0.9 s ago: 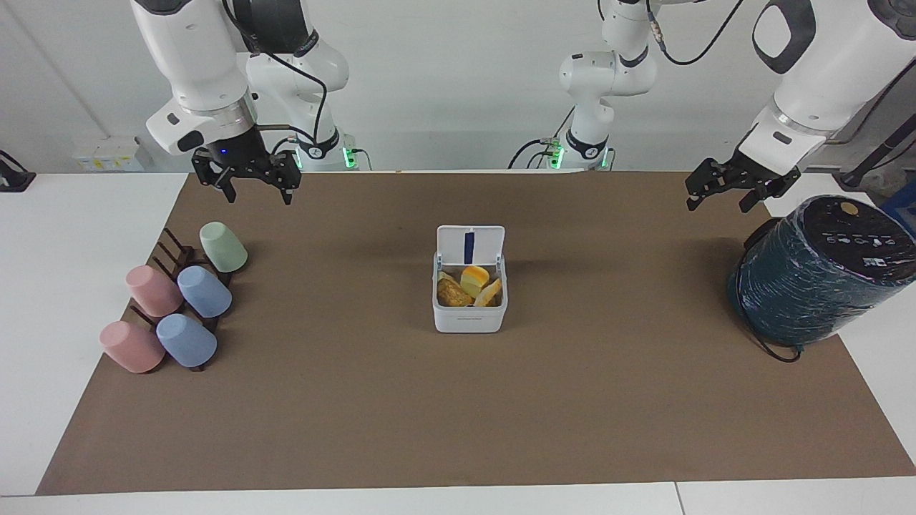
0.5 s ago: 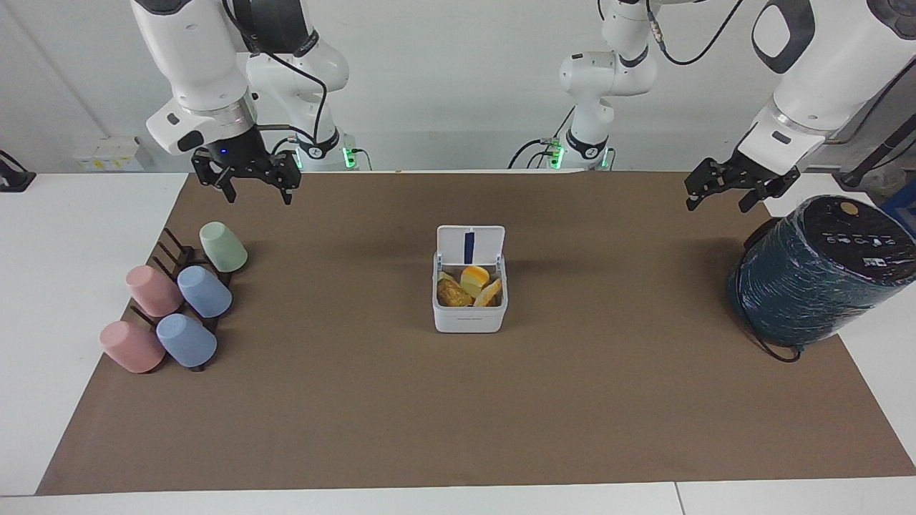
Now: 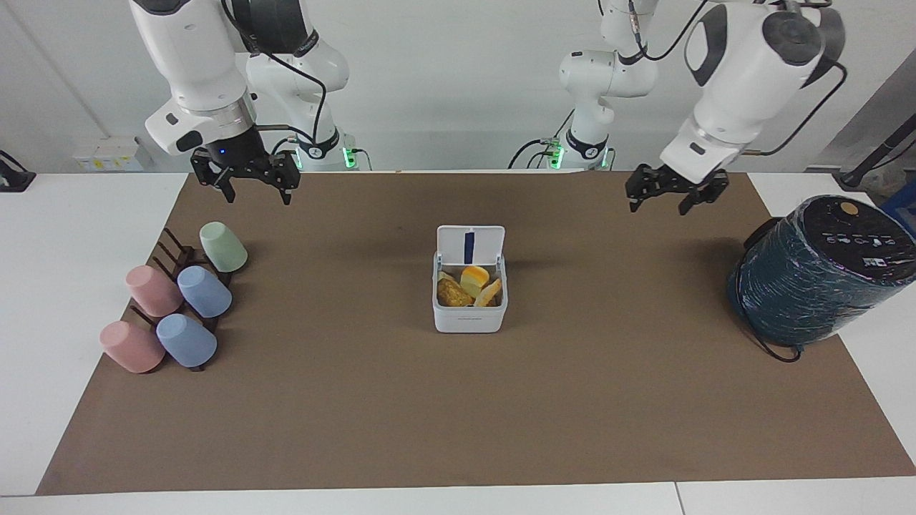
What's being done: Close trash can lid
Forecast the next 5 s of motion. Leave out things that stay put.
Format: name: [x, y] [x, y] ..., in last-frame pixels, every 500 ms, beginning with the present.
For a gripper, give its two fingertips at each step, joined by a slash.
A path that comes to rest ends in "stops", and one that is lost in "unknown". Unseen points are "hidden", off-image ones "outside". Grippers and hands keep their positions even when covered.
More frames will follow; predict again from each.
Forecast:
white trash can lid: [469, 245] [469, 245] [469, 245] [469, 254] [469, 262] [469, 275] stops
right gripper: [633, 210]/[681, 213] [571, 200]/[591, 201] [525, 204]/[533, 204] [492, 246]/[496, 247] [485, 266]/[489, 267] [484, 285]/[488, 286] [483, 293]/[487, 294] [474, 297]/[478, 298] [475, 294]/[479, 295] [491, 284]/[496, 286] [510, 278]/[514, 279]

